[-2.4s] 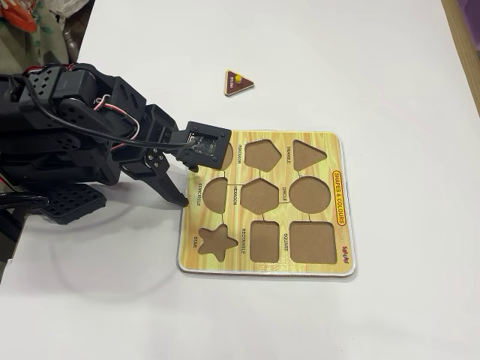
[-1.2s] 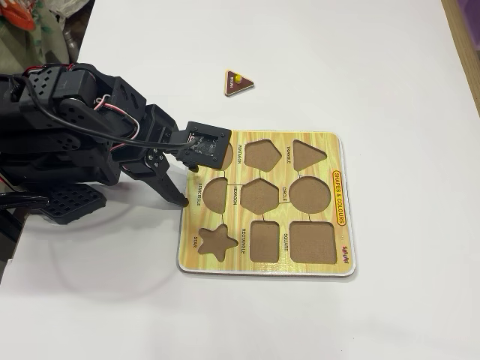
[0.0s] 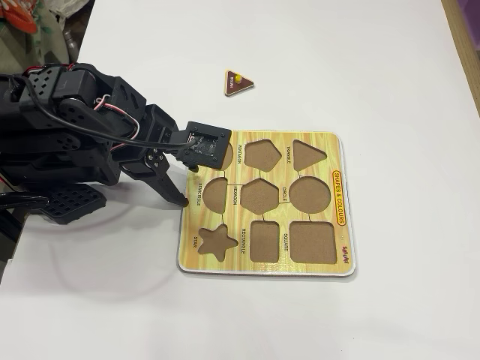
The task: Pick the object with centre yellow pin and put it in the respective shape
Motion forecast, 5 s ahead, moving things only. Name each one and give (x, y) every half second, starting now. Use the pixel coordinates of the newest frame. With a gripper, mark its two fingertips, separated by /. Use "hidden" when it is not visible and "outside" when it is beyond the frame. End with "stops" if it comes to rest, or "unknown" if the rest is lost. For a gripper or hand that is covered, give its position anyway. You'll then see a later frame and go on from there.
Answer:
gripper: (193, 179)/(183, 207) (182, 177)/(171, 205) (203, 165)/(191, 194) (220, 155)/(211, 184) (233, 115)/(227, 142) (228, 68)/(230, 93) (239, 60)/(242, 84) (246, 64)/(249, 87) (249, 72)/(251, 94) (236, 86)/(238, 107) (248, 70)/(250, 93)

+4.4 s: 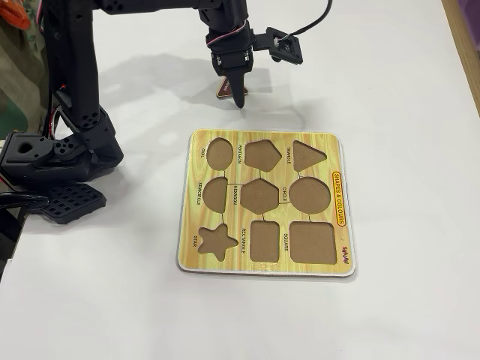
gripper: (236, 86)/(237, 108) (246, 76)/(248, 99) (238, 80)/(239, 103) (239, 80)/(239, 104) (230, 74)/(232, 96) (234, 77)/(237, 99) (227, 80)/(229, 95) (227, 80)/(229, 94) (228, 74)/(230, 88) (226, 71)/(228, 85) (231, 67)/(234, 81)

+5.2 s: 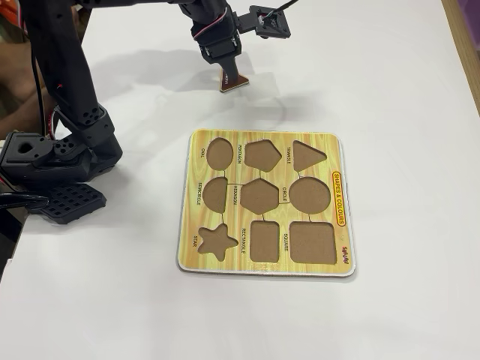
brown triangle piece with yellow pin: (232, 79) (233, 76) (233, 76) (233, 77) (242, 87) (253, 99) (266, 121) (279, 142) (292, 150) (305, 149) (309, 150)
gripper: (232, 67)/(234, 81) (232, 67)/(234, 77) (230, 76)/(231, 84) (232, 76)/(232, 79) (238, 79)/(238, 82) (251, 95)/(251, 99) (271, 134)/(271, 138) (279, 147)/(279, 151) (289, 145)/(290, 149) (300, 144)/(301, 147) (310, 146)/(311, 149)

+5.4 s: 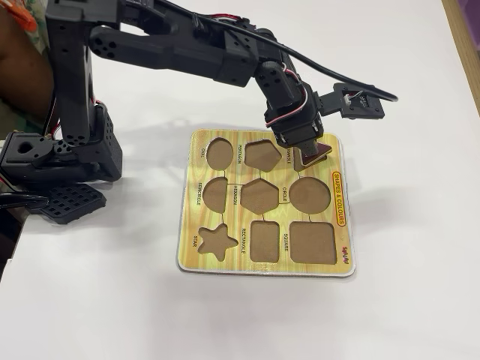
brown triangle piece with yellow pin: (313, 151) (313, 153) (313, 154) (311, 155) (304, 155) (298, 156) (295, 155) (295, 155) (301, 154) stops
gripper: (310, 146)/(311, 149) (309, 147)/(310, 150) (310, 150)/(311, 153) (311, 150)/(311, 154) (309, 146)/(310, 149) (295, 150)/(296, 154) (294, 150)/(295, 154) (294, 150)/(295, 154) (302, 147)/(303, 151) stops

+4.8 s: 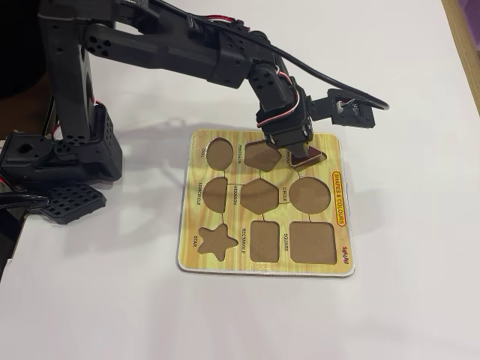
gripper: (302, 147)/(303, 151) (303, 149)/(303, 153) (304, 152)/(305, 156) (306, 152)/(306, 156) (312, 150)/(313, 154) (319, 145)/(323, 177) (292, 134)/(295, 169) (267, 138)/(267, 175) (249, 152)/(244, 190) (232, 168)/(225, 204) (204, 178)/(196, 212)

